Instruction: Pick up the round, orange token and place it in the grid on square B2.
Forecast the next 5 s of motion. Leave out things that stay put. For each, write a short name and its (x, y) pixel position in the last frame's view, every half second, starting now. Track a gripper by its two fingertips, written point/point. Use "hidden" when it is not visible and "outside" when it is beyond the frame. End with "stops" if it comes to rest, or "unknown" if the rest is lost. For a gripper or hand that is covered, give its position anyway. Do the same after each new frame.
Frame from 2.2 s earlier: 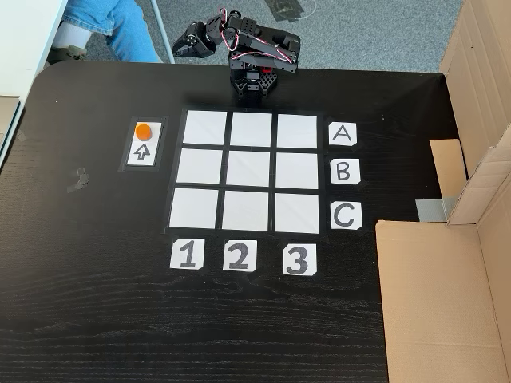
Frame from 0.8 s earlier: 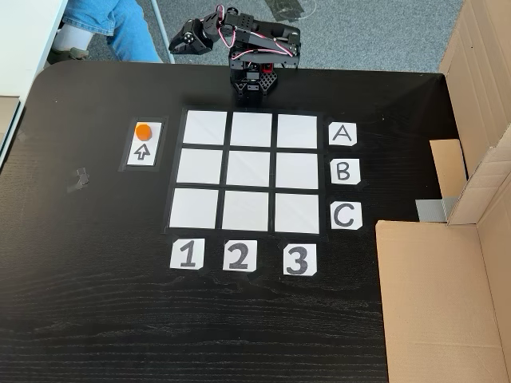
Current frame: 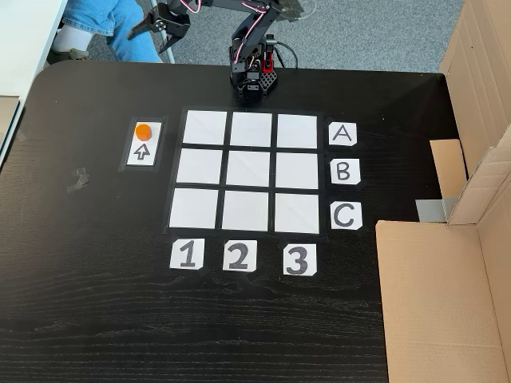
round orange token: (143, 132) (143, 132) (143, 132) (143, 132) (143, 132) (143, 132) (143, 132) (144, 131) (144, 125) (142, 116) (167, 112)
gripper: (158, 52)/(132, 44) (159, 66)/(118, 65) (151, 73)/(108, 76) (146, 90)/(105, 101) (143, 103)/(106, 122) (148, 112)/(115, 138) (149, 121)/(118, 148) (148, 125)/(120, 151) (150, 131)/(143, 137) (138, 119)/(131, 125) (165, 116)/(161, 120)

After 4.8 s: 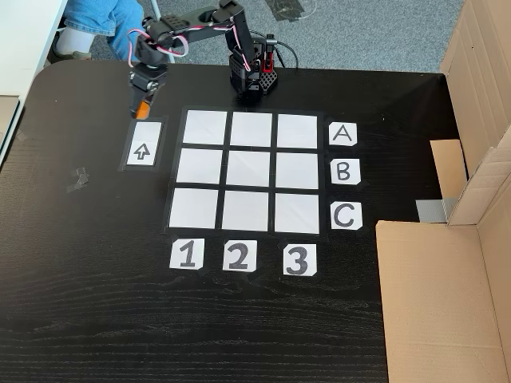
round orange token: (141, 110) (205, 115) (246, 126) (249, 147) (248, 153) (245, 157) (244, 160) stops
gripper: (145, 113)/(139, 118) (202, 119)/(201, 123) (249, 131)/(249, 137) (252, 150)/(251, 158) (247, 151)/(243, 159) (246, 154)/(242, 162) (246, 159)/(242, 167) (247, 155)/(234, 184) (232, 140)/(214, 166) (175, 94)/(147, 87) (167, 59)/(167, 59)

